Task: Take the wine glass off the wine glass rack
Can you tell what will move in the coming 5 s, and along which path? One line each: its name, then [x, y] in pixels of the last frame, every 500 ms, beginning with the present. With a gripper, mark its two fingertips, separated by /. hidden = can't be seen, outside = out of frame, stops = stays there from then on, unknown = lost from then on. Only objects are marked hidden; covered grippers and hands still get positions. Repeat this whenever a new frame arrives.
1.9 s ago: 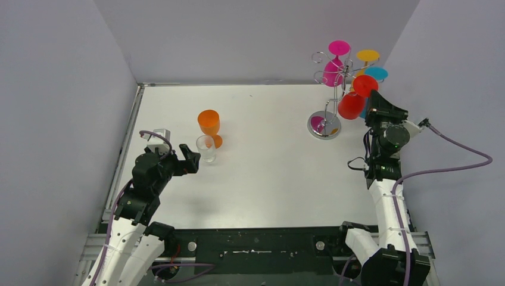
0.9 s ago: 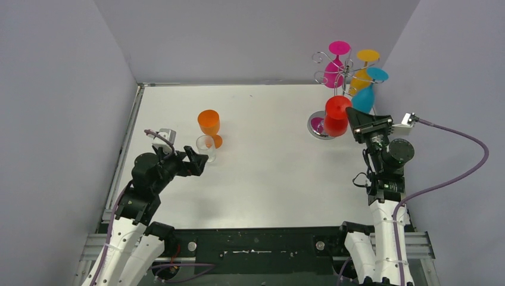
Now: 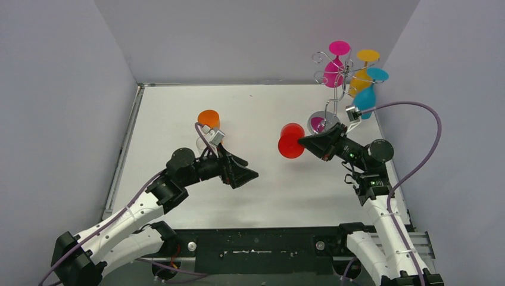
red wine glass: [292, 137] [269, 152] [260, 155] [255, 152] [251, 150] [248, 147] [249, 147] [255, 147] [265, 155] [262, 161] [257, 169]
robot's left gripper: [249, 164]/[258, 174] [258, 159]/[263, 165] [260, 163]/[260, 163] [257, 163]/[257, 163] [254, 161]/[254, 161] [252, 161]/[252, 161] [252, 162]/[252, 162] [247, 159]/[255, 170] [234, 151]/[249, 161] [229, 153]/[246, 162] [231, 138]/[249, 149]
robot's right gripper: [299, 139]/[299, 139] [274, 155]/[274, 155] [267, 158]/[267, 158] [267, 166]/[270, 154] [255, 178]/[256, 174] [253, 172]/[253, 170] [252, 172]/[252, 171] [255, 174]/[255, 174] [261, 183]/[261, 183] [259, 194]/[259, 194] [262, 199]/[262, 198]

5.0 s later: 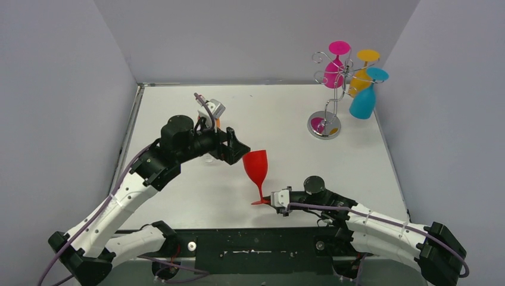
red wine glass: [256, 170] [253, 176] [251, 184] [250, 187] [248, 190] [247, 190] [244, 183] [241, 172] [239, 158] [238, 141] [236, 132]
robot's left gripper: [233, 138]/[250, 148] [252, 154]/[257, 163] [254, 169]/[254, 178] [249, 180]/[250, 189] [248, 191]/[248, 191] [247, 191]/[247, 191] [245, 188]/[245, 188] [241, 176]/[241, 176] [246, 165]/[246, 165] [250, 138]/[250, 138] [246, 130]/[246, 130]
robot's right gripper: [261, 200]/[261, 199] [260, 207]/[260, 207] [261, 214]/[261, 213] [262, 217]/[262, 217] [261, 217]/[261, 216] [261, 215]/[261, 215] [260, 212]/[259, 204] [260, 201]/[261, 187] [274, 170]/[289, 154] [294, 151]/[318, 141] [301, 142]/[326, 138]

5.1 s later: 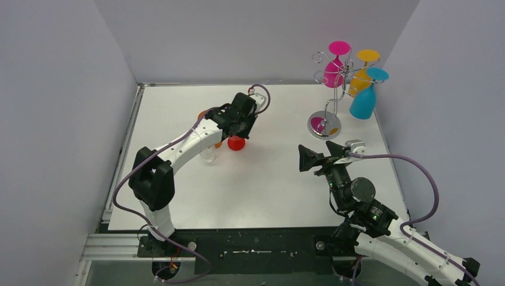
robot's left gripper: [246, 131]/[246, 131] [244, 131]/[244, 131] [240, 126]/[250, 132] [235, 120]/[250, 128] [222, 132]/[239, 138] [219, 138]/[236, 144] [219, 138]/[236, 145] [216, 140]/[234, 147] [217, 145]/[234, 151] stops
robot's right gripper: [300, 144]/[325, 141] [303, 146]/[328, 143] [304, 145]/[330, 143] [299, 149]/[324, 151] [323, 150]/[343, 161] [357, 149]/[369, 167] [381, 105]/[395, 124] [380, 79]/[394, 96] [381, 66]/[391, 81] [382, 69]/[386, 80] [386, 72]/[389, 79]

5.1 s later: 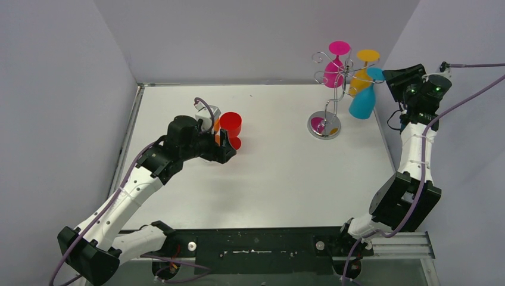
pink wine glass: [335, 68] [335, 68] [335, 68] [335, 68] [335, 68] [335, 68] [335, 68] [336, 68] [338, 69] [343, 72] [351, 75]
yellow wine glass: [361, 77] [361, 77] [361, 77] [361, 77] [361, 77] [361, 78] [360, 78] [363, 78] [365, 80] [368, 85] [374, 93]
robot's right gripper: [385, 72]/[388, 79] [384, 68]/[386, 74] [383, 72]/[384, 75] [382, 73]/[382, 75] [382, 72]/[383, 74] [383, 70]/[384, 74] [385, 69]/[385, 69] [385, 71]/[385, 72] [389, 73]/[389, 73] [384, 76]/[384, 76] [368, 78]/[368, 78]

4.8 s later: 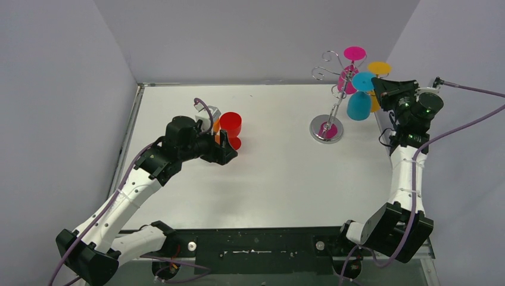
blue wine glass: [360, 100] [357, 100] [356, 100] [359, 101] [362, 102] [367, 108] [372, 113] [378, 123] [368, 136] [326, 159] [296, 176]
yellow wine glass: [373, 91] [375, 96] [376, 100] [376, 99] [376, 98] [374, 99] stops
robot's left gripper: [223, 148]/[237, 153] [223, 148]/[237, 153] [223, 148]/[237, 153] [223, 148]/[237, 154] [223, 149]/[237, 154] [223, 149]/[237, 155] [224, 150]/[237, 155] [221, 155]/[234, 161] [221, 167]/[232, 173] [233, 179]/[240, 182] [258, 183]/[263, 187]
robot's right gripper: [373, 79]/[373, 79] [365, 78]/[365, 78] [372, 77]/[372, 77] [376, 83]/[376, 83] [380, 83]/[380, 83] [386, 87]/[386, 87] [391, 92]/[391, 92] [392, 102]/[392, 102] [375, 116]/[376, 116] [327, 147]/[328, 147] [300, 162]/[300, 162]

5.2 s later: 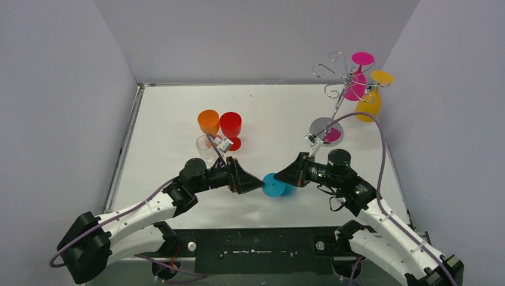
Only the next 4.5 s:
blue wine glass: [281, 185] [267, 181] [258, 174] [252, 171] [252, 170] [256, 167] [255, 171] [251, 178] [246, 183] [242, 186]
robot's left gripper: [260, 181]/[264, 184] [258, 180]/[262, 184] [259, 183]/[259, 183] [255, 184]/[255, 184] [255, 183]/[255, 183] [254, 177]/[257, 180] [250, 173]/[255, 179] [242, 167]/[251, 175] [228, 153]/[239, 160] [236, 166]/[242, 174]
robot's right gripper: [275, 175]/[275, 175] [263, 172]/[263, 172] [261, 171]/[262, 170] [263, 187]/[266, 181] [256, 186]/[256, 185] [259, 186]/[259, 186] [257, 194]/[257, 193] [256, 207]/[256, 207] [255, 214]/[255, 214] [256, 214]/[256, 214]

